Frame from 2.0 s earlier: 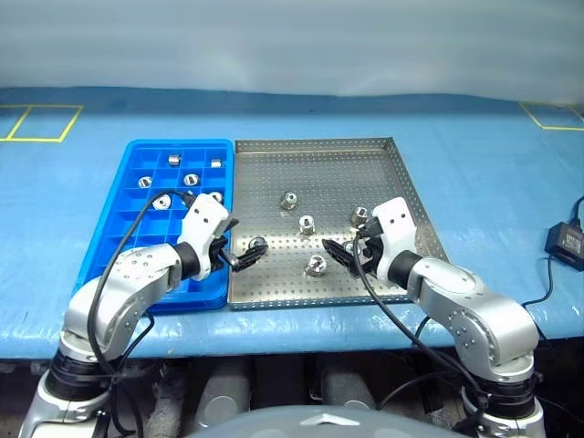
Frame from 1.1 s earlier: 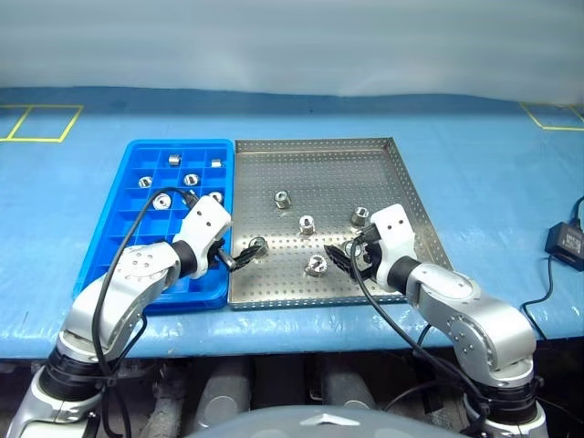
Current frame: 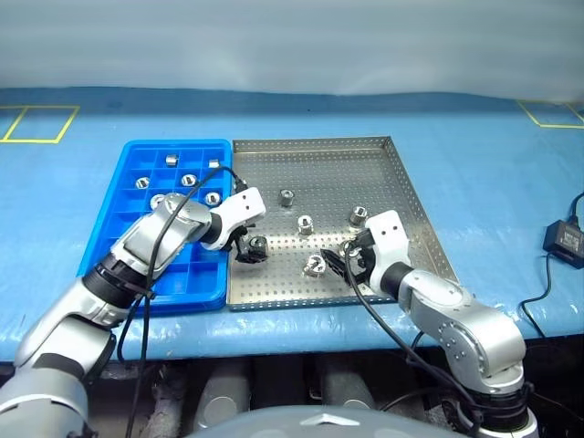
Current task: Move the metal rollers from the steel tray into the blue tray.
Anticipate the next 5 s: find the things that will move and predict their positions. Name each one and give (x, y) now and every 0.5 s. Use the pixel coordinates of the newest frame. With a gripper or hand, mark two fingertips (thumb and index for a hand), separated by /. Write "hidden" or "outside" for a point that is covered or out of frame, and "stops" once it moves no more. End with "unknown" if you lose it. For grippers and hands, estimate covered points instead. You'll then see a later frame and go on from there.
metal roller: (258, 245) (256, 245) (230, 193) (133, 199) (132, 209) (130, 220) (126, 230) (120, 234) (121, 233) (135, 225) (137, 224)
metal roller: (305, 225) (305, 224) (303, 224) (314, 224) (311, 224) (308, 224) (303, 224) (298, 224) (271, 180) hidden hidden
metal roller: (287, 197) (284, 197) (278, 198) (290, 198) hidden hidden hidden (274, 195) (276, 198) (289, 196) (291, 196)
left gripper: (268, 256)/(253, 232) (263, 249)/(256, 236) (237, 198)/(224, 187) (143, 198)/(124, 196) (205, 202)/(182, 194) (267, 205)/(240, 192) (320, 214)/(292, 195) (311, 227)/(294, 215) (282, 183)/(265, 175) (190, 224)/(162, 223) (207, 211)/(169, 208)
right gripper: (320, 249)/(358, 235) (317, 251)/(354, 236) (309, 246)/(346, 231) (291, 249)/(324, 231) (301, 250)/(336, 234) (311, 252)/(348, 237) (322, 253)/(360, 239) (325, 254)/(363, 240) (317, 248)/(353, 235) (283, 255)/(315, 235) (284, 254)/(316, 234)

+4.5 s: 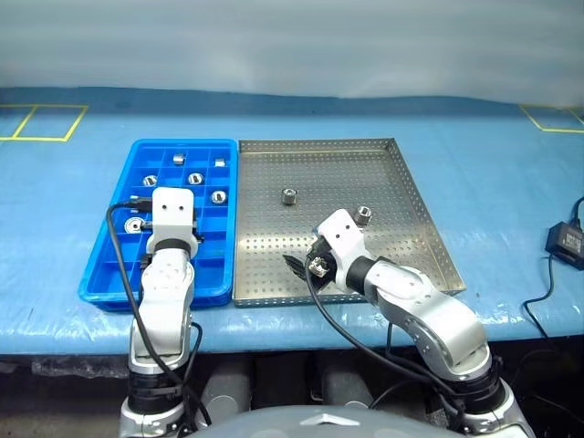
metal roller: (135, 225) (137, 224) (138, 223) (135, 224) (128, 228) (124, 228) (125, 225) (146, 214) (162, 205) (152, 210) (130, 220)
metal roller: hidden hidden (160, 242) (157, 244) (150, 248) (146, 249) (147, 250) (164, 241) (177, 234) hidden (147, 249)
metal roller: (289, 196) (291, 196) (292, 196) (289, 196) (279, 196) (254, 192) (209, 193) (162, 229) (128, 258) (122, 271) (106, 287)
metal roller: (363, 215) (365, 216) (366, 217) (364, 216) (358, 214) (357, 214) (358, 214) (375, 221) (389, 225) (381, 221) (360, 214)
metal roller: hidden hidden hidden hidden hidden hidden (351, 246) (366, 252) (377, 256) hidden (351, 248)
metal roller: (318, 266) (319, 265) (320, 265) (320, 264) (316, 265) (316, 264) (308, 264) hidden hidden (332, 266) (318, 264)
left gripper: (190, 224)/(162, 223) (207, 211)/(169, 208) (224, 198)/(176, 194) (275, 189)/(232, 182) (298, 190)/(269, 185) (269, 190)/(245, 186) (219, 193)/(200, 191) (171, 227)/(152, 226) (140, 253)/(108, 253) (245, 232)/(195, 217) (316, 305)/(291, 263)
right gripper: (283, 255)/(315, 235) (284, 254)/(316, 234) (285, 254)/(316, 234) (291, 253)/(325, 233) (296, 253)/(331, 235) (287, 252)/(321, 234) (271, 253)/(302, 231) (257, 261)/(285, 232) (246, 267)/(271, 234) (298, 223)/(336, 208) (343, 205)/(391, 200)

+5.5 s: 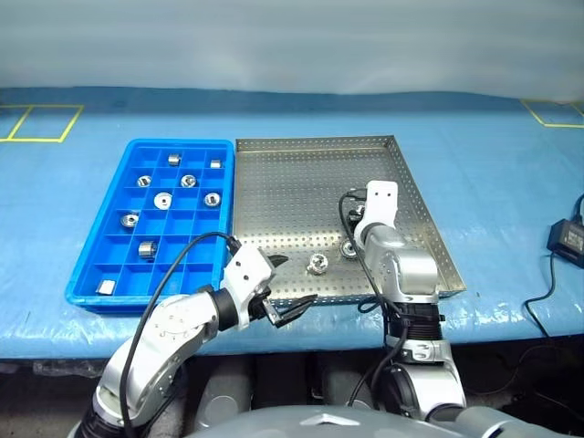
metal roller: (130, 220) (135, 218) (157, 207) (185, 195) (220, 185) (212, 187) (204, 189) (161, 205) (136, 217) (134, 218) (158, 206)
metal roller: (147, 249) (152, 247) (172, 237) (196, 225) (226, 215) (219, 217) (213, 219) hidden (147, 249) (150, 247) (172, 235)
metal roller: (106, 287) (107, 287) hidden (155, 252) (186, 236) hidden hidden (133, 266) (110, 282) (109, 283) hidden
metal roller: (359, 214) (323, 192) (253, 196) (243, 200) (246, 201) (244, 204) (241, 208) (204, 217) (183, 226) (182, 227) (204, 218)
metal roller: (349, 249) (346, 247) hidden (391, 264) (423, 284) (418, 282) (413, 279) (374, 260) (357, 249) (320, 216) (254, 207)
metal roller: (318, 264) (318, 266) hidden hidden (383, 287) hidden hidden (338, 273) (321, 268) (319, 267) hidden
left gripper: (318, 296)/(288, 258) (281, 256)/(245, 234) (211, 234)/(161, 230) (192, 239)/(139, 241) (193, 235)/(141, 237) (209, 231)/(160, 229) (224, 227)/(178, 221) (263, 242)/(221, 226) (287, 259)/(251, 236) (266, 247)/(227, 231) (228, 255)/(182, 247)
right gripper: (349, 213)/(372, 209) (313, 193)/(333, 186) (243, 198)/(260, 187) (232, 206)/(251, 193) (235, 204)/(255, 193) (254, 203)/(280, 188) (272, 203)/(304, 182) (323, 214)/(362, 203) (340, 241)/(366, 233) (312, 216)/(332, 208) (244, 213)/(262, 201)

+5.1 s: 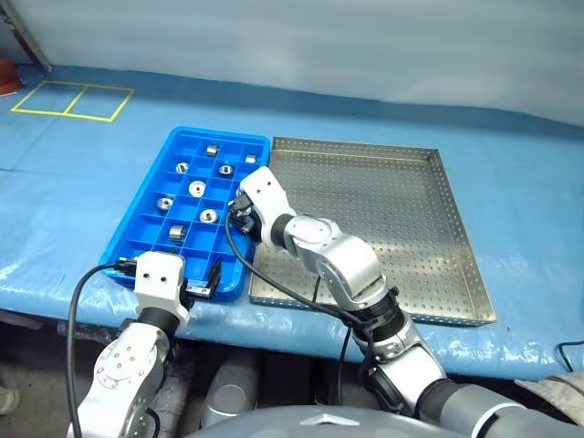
metal roller: (164, 203) (162, 205) (153, 208) (137, 216) (136, 217) (136, 216) (138, 216) (143, 213) (162, 205) (193, 193) (199, 192)
metal roller: (178, 233) (175, 233) (167, 237) (153, 245) (152, 246) (152, 246) (154, 245) (159, 241) (175, 233) (203, 223) (208, 221)
metal roller: hidden hidden (125, 271) (110, 281) (109, 282) (109, 282) (111, 281) (116, 276) (134, 265) (161, 247) (167, 245)
metal roller: (209, 216) (206, 217) (199, 219) (184, 225) (183, 226) (183, 225) (185, 225) (190, 222) (193, 221) hidden (238, 209)
metal roller: (239, 207) (229, 228) (224, 243) hidden hidden hidden hidden hidden (218, 247) hidden hidden
metal roller: hidden hidden (332, 270) (321, 266) (312, 243) (308, 230) (309, 232) (297, 224) (263, 220) (228, 241) (224, 253)
left gripper: (220, 258)/(172, 251) (233, 255)/(187, 245) (249, 245)/(207, 233) (261, 243)/(222, 227) (261, 245)/(222, 228) (261, 246)/(223, 229) (260, 247)/(222, 230) (245, 246)/(204, 233) (216, 251)/(170, 242) (201, 263)/(152, 257) (215, 251)/(167, 241)
right gripper: (229, 214)/(247, 201) (249, 222)/(275, 209) (281, 225)/(316, 210) (304, 249)/(343, 236) (306, 262)/(342, 248) (299, 246)/(334, 234) (295, 230)/(323, 220) (287, 225)/(307, 217) (254, 223)/(273, 213) (217, 245)/(237, 233) (220, 251)/(243, 235)
human right hand: outside outside (507, 209)/(494, 206) (339, 223)/(327, 214) (313, 242)/(305, 232) (418, 278)/(414, 280) (531, 332)/(526, 344) outside outside outside outside

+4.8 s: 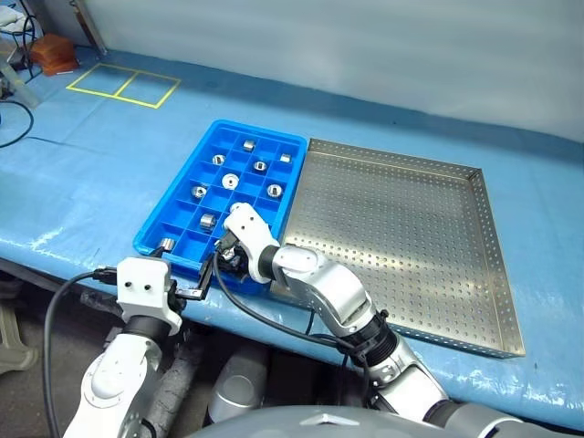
metal roller: (199, 192) (200, 192) (156, 208) (145, 212) stops
metal roller: (208, 221) (209, 221) hidden hidden hidden hidden hidden (395, 89) hidden (568, 240) (302, 234)
metal roller: (167, 245) hidden (120, 274) stops
metal roller: (237, 209) (239, 209) (200, 219) (191, 221) (189, 220) (194, 216) hidden (381, 121) hidden hidden hidden
metal roller: hidden (258, 239) (225, 247) (217, 248) stops
left gripper: (211, 255)/(163, 247) (221, 245)/(173, 232) (242, 231)/(199, 215) (246, 231)/(204, 214) (245, 233)/(204, 216) (245, 234)/(204, 216) (245, 233)/(204, 216) (246, 231)/(205, 215) stops
right gripper: (216, 256)/(237, 245) (225, 243)/(253, 220) (263, 227)/(296, 208) (269, 224)/(303, 207) stops
human right hand: outside outside (255, 164)/(256, 150) (213, 209)/(206, 203) (190, 221)/(182, 216) (189, 214)/(175, 204) (162, 221)/(153, 212) (321, 134)/(315, 121) outside (553, 248)/(538, 235) (308, 238)/(299, 230)

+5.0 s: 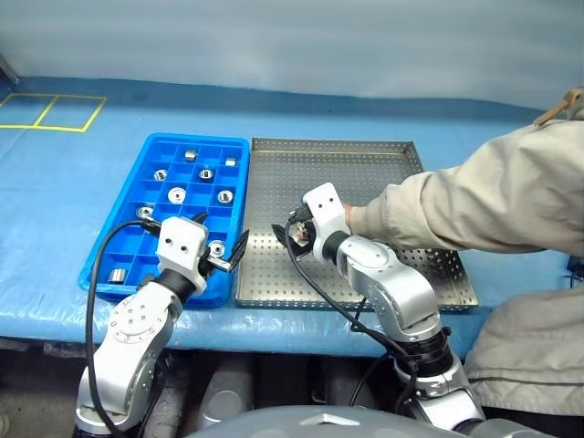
metal roller: (144, 213) (144, 213) (143, 213) (142, 214) (141, 214) (147, 212) (178, 199) (198, 192) (203, 190) (132, 222) (101, 236)
metal roller: (302, 234) (301, 234) (302, 232) (303, 230) (304, 229) (270, 193) (241, 192) (246, 198) (248, 204) (186, 225) (160, 234)
metal roller: (117, 276) (117, 276) (116, 276) (116, 277) (115, 277) (119, 274) hidden hidden hidden (82, 307) (81, 308)
metal roller: hidden hidden hidden hidden hidden hidden (391, 266) (401, 272) (407, 275) (352, 253) (328, 242)
metal roller: (215, 249) (215, 249) (215, 249) (214, 249) (214, 249) (217, 248) (241, 242) (257, 239) (261, 238) (207, 255) (184, 263)
metal roller: hidden hidden hidden hidden hidden hidden (211, 257) (219, 254) (224, 253) (170, 281) (148, 294)
left gripper: (249, 229)/(207, 212) (250, 229)/(208, 212) (251, 229)/(210, 212) (252, 230)/(211, 212) (252, 231)/(212, 214) (236, 235)/(193, 221) (214, 245)/(168, 234) (218, 240)/(172, 228) (235, 226)/(190, 212) (300, 224)/(262, 206) (344, 245)/(318, 224)
right gripper: (271, 224)/(306, 207) (271, 224)/(306, 207) (277, 224)/(309, 210) (282, 224)/(312, 214) (290, 226)/(314, 218) (262, 199)/(280, 188) (233, 200)/(251, 187) (235, 206)/(257, 189) (255, 203)/(287, 182) (314, 216)/(357, 205) (349, 234)/(398, 228)
human right hand: (308, 238)/(299, 230) (568, 325)/(577, 347) outside outside outside outside outside outside outside outside outside

